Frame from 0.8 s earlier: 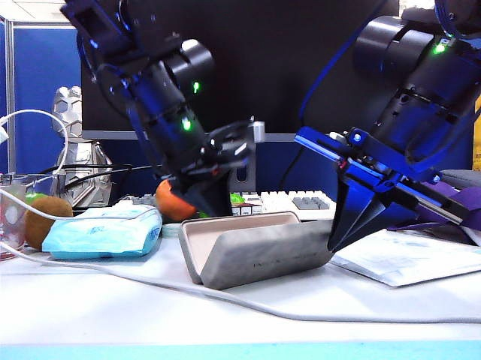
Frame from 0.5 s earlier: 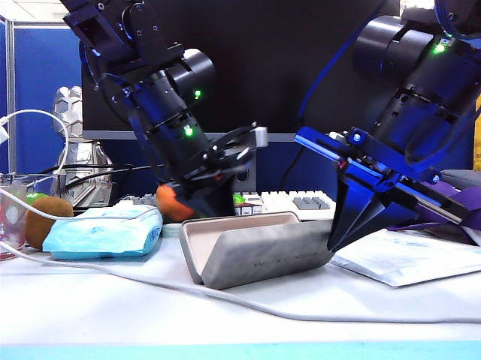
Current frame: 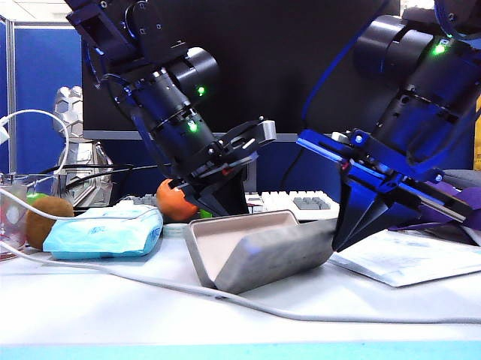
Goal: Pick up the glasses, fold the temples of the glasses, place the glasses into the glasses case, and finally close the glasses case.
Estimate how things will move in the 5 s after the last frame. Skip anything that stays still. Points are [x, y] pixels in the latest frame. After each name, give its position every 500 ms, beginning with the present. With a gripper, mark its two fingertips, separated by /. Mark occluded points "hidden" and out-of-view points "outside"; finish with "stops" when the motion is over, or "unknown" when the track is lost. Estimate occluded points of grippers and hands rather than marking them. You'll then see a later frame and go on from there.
gray glasses case: [259, 250] [267, 248] [281, 254] [300, 271] [304, 274] stops
robot's left gripper: [256, 234]/[258, 234] [280, 229]/[282, 228] [302, 221]/[304, 220] [265, 207]/[267, 207] [253, 160]/[255, 159] outside outside outside [48, 103]/[50, 100] [48, 155]/[50, 154] outside
robot's right gripper: [331, 250]/[332, 250] [337, 255]/[338, 256] [330, 249]/[332, 249] [368, 220]/[370, 221] [361, 175]/[362, 176] outside outside outside outside stops

